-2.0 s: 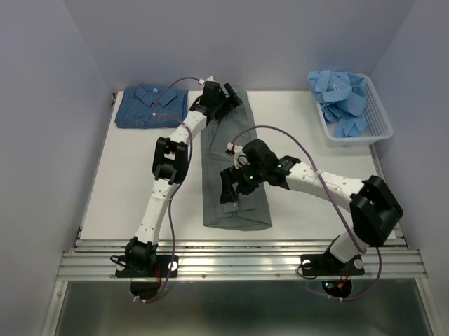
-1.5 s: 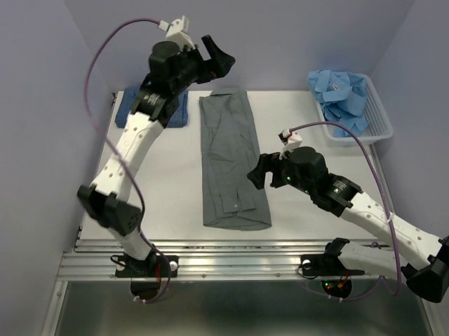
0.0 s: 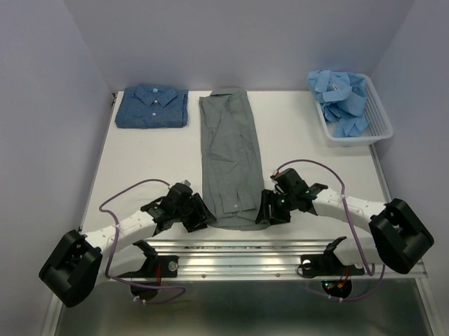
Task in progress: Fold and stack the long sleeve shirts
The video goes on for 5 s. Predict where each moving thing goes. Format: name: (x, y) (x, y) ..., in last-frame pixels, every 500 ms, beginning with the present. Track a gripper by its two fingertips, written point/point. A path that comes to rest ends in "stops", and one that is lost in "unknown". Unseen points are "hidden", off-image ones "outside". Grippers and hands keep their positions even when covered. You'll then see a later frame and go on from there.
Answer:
grey long sleeve shirt: (232, 162) (232, 162) (232, 154) (230, 142) (229, 132) stops
robot's left gripper: (205, 225)/(215, 219) (215, 216)/(215, 216) (221, 201)/(221, 201) (210, 159)/(210, 159) (207, 140)/(207, 140) (207, 136)/(207, 136) (200, 135)/(219, 127) (201, 135)/(220, 127) (216, 160)/(232, 152) (214, 161)/(231, 152) (220, 149)/(238, 140)
robot's right gripper: (256, 222)/(268, 224) (264, 225)/(264, 225) (262, 202)/(262, 202) (261, 157)/(261, 157) (254, 130)/(254, 130) (251, 128)/(251, 128) (240, 125)/(258, 125) (236, 136)/(246, 137) (229, 157)/(240, 161) (234, 158)/(246, 160) (234, 133)/(247, 133)

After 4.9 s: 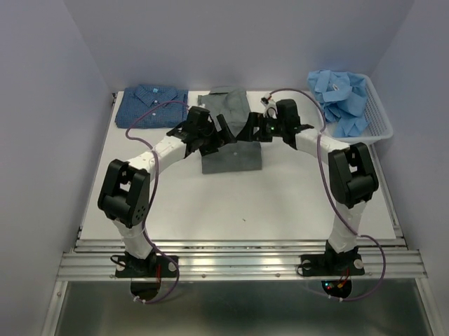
grey long sleeve shirt: (229, 132) (233, 137) (246, 153) (251, 172) (251, 172) (256, 170) (248, 174) (237, 175) (227, 181) (235, 178) (240, 179)
robot's left gripper: (218, 150)/(236, 141) (225, 156)/(242, 148) (209, 169)/(227, 160) (197, 167)/(216, 160) (196, 197)/(211, 188) (217, 189)/(217, 189) (206, 185)/(206, 185) (198, 187)/(198, 187) (204, 172)/(204, 172) (212, 170)/(212, 170) (209, 175)/(209, 175)
robot's right gripper: (235, 137)/(249, 138) (234, 134)/(247, 136) (238, 173)/(251, 174) (234, 193)/(249, 191) (242, 168)/(260, 165) (247, 169)/(266, 167) (242, 169)/(261, 165) (227, 180)/(228, 180) (208, 196)/(209, 195) (222, 187)/(223, 186) (244, 160)/(250, 159)

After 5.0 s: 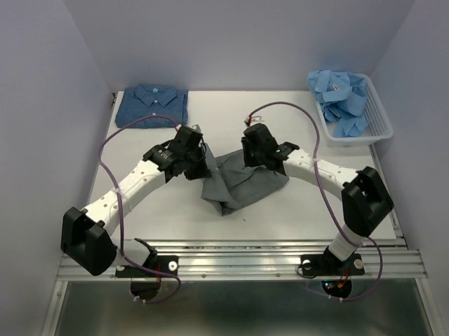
grey long sleeve shirt: (240, 179) (240, 179) (241, 175) (241, 174) (243, 173) (243, 171) (242, 170) (245, 169) (248, 168) (248, 165) (248, 163)
robot's left gripper: (209, 175)/(209, 175) (215, 173)/(215, 173) (239, 163)/(239, 163) (258, 160)/(258, 160) (261, 160)/(266, 160) (258, 148)/(280, 149) (216, 128)/(238, 123) (217, 148)/(236, 143) (223, 162)/(241, 157) (220, 154)/(240, 151) (237, 170)/(257, 170)
robot's right gripper: (244, 160)/(250, 159) (281, 171)/(287, 171) (280, 175)/(283, 175) (276, 174)/(279, 175) (275, 175)/(278, 175) (283, 156)/(306, 159) (234, 172)/(250, 164) (239, 176)/(257, 173) (252, 171)/(269, 171) (253, 164)/(268, 161) (257, 174)/(274, 174)

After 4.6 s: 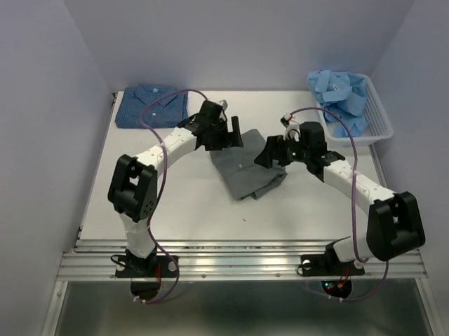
grey long sleeve shirt: (248, 165) (248, 163) (248, 161) (248, 161) (247, 160) (248, 158) (245, 159) (237, 163) (237, 163) (238, 166) (240, 170)
robot's left gripper: (223, 149)/(243, 146) (235, 177)/(255, 177) (233, 184)/(253, 184) (219, 162)/(239, 158) (218, 160)/(236, 155) (217, 161)/(235, 156) (213, 158)/(232, 152) (206, 164)/(223, 154) (198, 163)/(211, 149) (201, 185)/(212, 170) (216, 189)/(227, 174)
robot's right gripper: (254, 161)/(269, 157) (257, 175)/(274, 176) (260, 165)/(278, 164) (247, 160)/(264, 151) (232, 193)/(246, 176) (237, 190)/(250, 173) (243, 180)/(243, 180) (230, 183)/(230, 183) (241, 187)/(241, 187) (235, 190)/(235, 190) (231, 190)/(231, 190)

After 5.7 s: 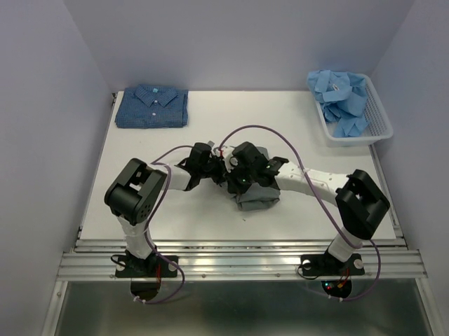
grey long sleeve shirt: (250, 180) (238, 166) (228, 153) (222, 148) (216, 143) (226, 145) (233, 151) (241, 157) (240, 157) (238, 156) (236, 155)
robot's left gripper: (238, 178)/(243, 172) (228, 159)/(235, 155) (214, 158)/(223, 155) (174, 120)/(185, 121) (205, 146)/(209, 153) (232, 143)/(243, 155) (259, 164)/(277, 178) (254, 159)/(275, 168) (193, 148)/(212, 139) (185, 160)/(198, 149) (195, 163)/(195, 163)
robot's right gripper: (227, 192)/(227, 192) (224, 188)/(238, 172) (234, 177)/(253, 163) (241, 174)/(262, 161) (248, 168)/(271, 156) (263, 158)/(288, 149) (272, 155)/(298, 147) (284, 141)/(312, 139) (249, 150)/(271, 147) (207, 164)/(222, 149) (219, 162)/(222, 159)

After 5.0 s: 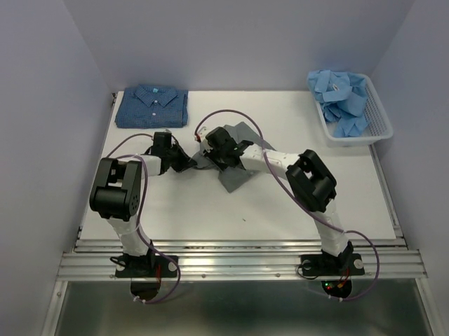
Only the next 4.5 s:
grey long sleeve shirt: (236, 155) (232, 154) (231, 154) (245, 162) (251, 173) (250, 181) (250, 185) (255, 179) stops
robot's left gripper: (195, 163)/(195, 163) (203, 156)/(203, 156) (224, 158)/(224, 158) (236, 184)/(250, 178) (221, 186)/(238, 181) (210, 198)/(227, 188) (213, 207)/(228, 196) (231, 197)/(248, 190) (218, 172)/(237, 168) (214, 175)/(234, 173)
robot's right gripper: (219, 162)/(222, 159) (221, 148)/(221, 148) (224, 140)/(224, 140) (237, 156)/(238, 156) (241, 177)/(242, 176) (238, 208)/(245, 201) (235, 183)/(252, 173) (252, 155)/(271, 157) (257, 170)/(275, 174) (259, 170)/(278, 172)

